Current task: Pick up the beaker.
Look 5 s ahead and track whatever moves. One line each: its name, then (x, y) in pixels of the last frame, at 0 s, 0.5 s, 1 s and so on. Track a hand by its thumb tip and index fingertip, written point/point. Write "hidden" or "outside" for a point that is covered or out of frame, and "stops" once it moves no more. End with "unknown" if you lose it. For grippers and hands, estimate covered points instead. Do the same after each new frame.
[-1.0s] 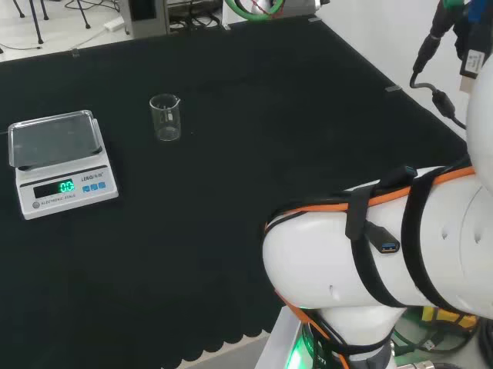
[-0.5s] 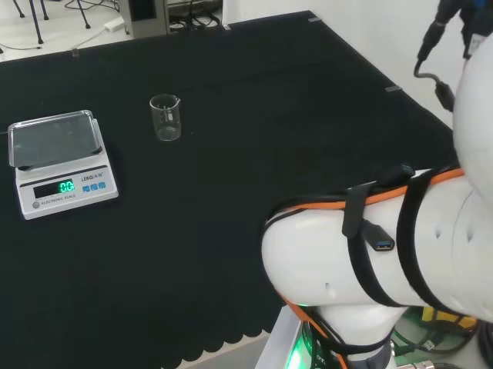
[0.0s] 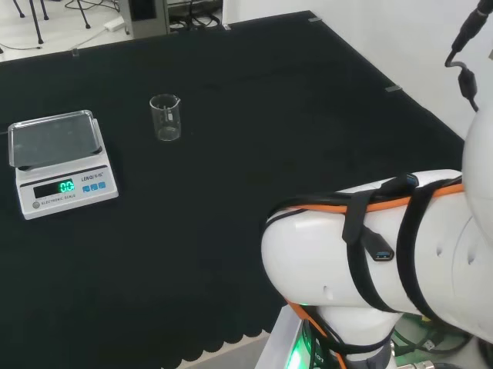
clear glass beaker: (166, 118) (166, 118) (166, 118) (166, 118) (166, 118) (166, 118) (166, 118) (165, 121) (164, 124) (166, 118) (152, 88)
five-fingered robot hand: outside outside (187, 48)/(207, 5) (172, 77)/(187, 20) (154, 80)/(166, 26) (140, 96)/(149, 48) (141, 115)/(150, 69) (145, 123)/(155, 86) (149, 132)/(160, 104) (149, 125)/(163, 100) (133, 95)/(147, 69)

